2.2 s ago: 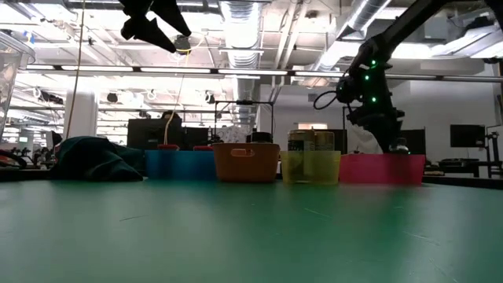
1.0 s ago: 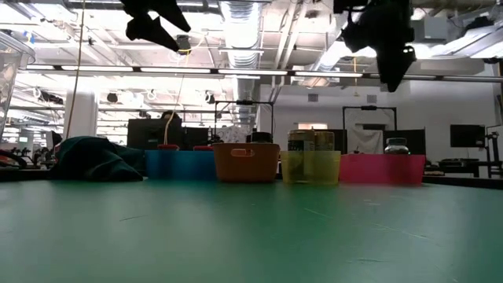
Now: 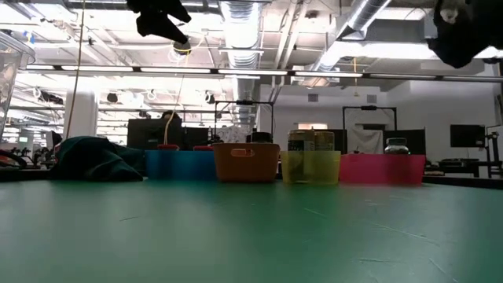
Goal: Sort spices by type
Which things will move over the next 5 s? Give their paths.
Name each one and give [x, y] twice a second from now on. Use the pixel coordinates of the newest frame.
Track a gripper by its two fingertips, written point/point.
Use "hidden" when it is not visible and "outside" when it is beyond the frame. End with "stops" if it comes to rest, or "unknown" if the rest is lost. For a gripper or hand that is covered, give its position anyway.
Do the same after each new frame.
robot's right gripper: outside outside outside outside outside outside outside outside outside [462, 153]/[414, 149] [451, 98]/[412, 111]

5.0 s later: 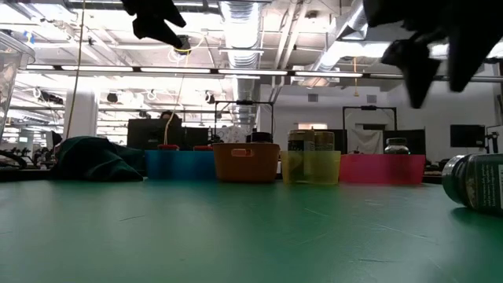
robot's right gripper: [451, 98]/[412, 111] outside outside outside outside outside outside outside outside outside outside

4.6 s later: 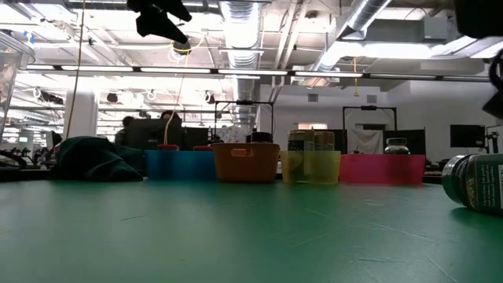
green-labelled spice jar: [483, 182] [483, 182] [483, 182] [483, 182] [483, 182] [483, 182] [483, 182] [483, 182] [481, 182] [481, 182] [465, 169]
robot's left gripper: [187, 39]/[190, 21] [187, 40]/[189, 22] [187, 40]/[189, 24] [187, 40]/[189, 25] [188, 39]/[190, 24] [188, 38]/[191, 23] [186, 41]/[188, 22] [186, 40]/[186, 21] [186, 39]/[185, 22] [184, 42]/[181, 27] [183, 42]/[180, 27]
robot's right gripper: outside outside outside outside outside outside [496, 96]/outside [435, 124]/[496, 133] [427, 152]/[492, 156] [439, 178]/outside [469, 206]/outside

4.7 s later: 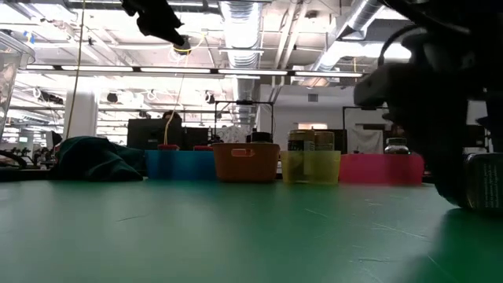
green-labelled spice jar: [481, 182] [453, 159] [426, 137] [405, 129] [389, 132] [373, 136] [367, 142] [364, 151] [361, 156] [359, 159] [358, 160]
robot's left gripper: [184, 42]/[180, 27] [183, 43]/[181, 27] [184, 43]/[184, 26] [193, 32]/[197, 12] [193, 33]/[201, 14] [190, 37]/[199, 18] [187, 40]/[197, 23] [186, 40]/[197, 23] [187, 39]/[196, 21] [183, 35]/[192, 16] [174, 28]/[183, 6]
robot's right gripper: [450, 193]/outside [467, 205]/outside [403, 154]/[428, 151] [364, 98]/[384, 98] [350, 99]/[366, 97] [351, 118]/[366, 117] [357, 126]/[372, 126] [352, 132]/[367, 130] [350, 136]/[365, 135] [343, 136]/[364, 136] [333, 119]/[354, 117]

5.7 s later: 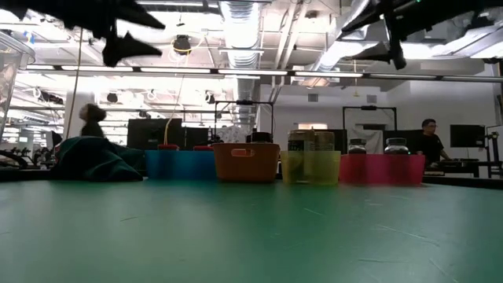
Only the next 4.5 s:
robot's left gripper: [163, 47]/[166, 24] [151, 71]/[152, 54] [143, 85]/[142, 71] [135, 75]/[133, 67] [128, 93]/[128, 92] [121, 109]/[121, 108] stops
robot's right gripper: [340, 34]/[350, 60] [349, 35]/[350, 61] [372, 39]/[369, 52] outside [422, 5]/[419, 10] [419, 59]/[417, 63] stops

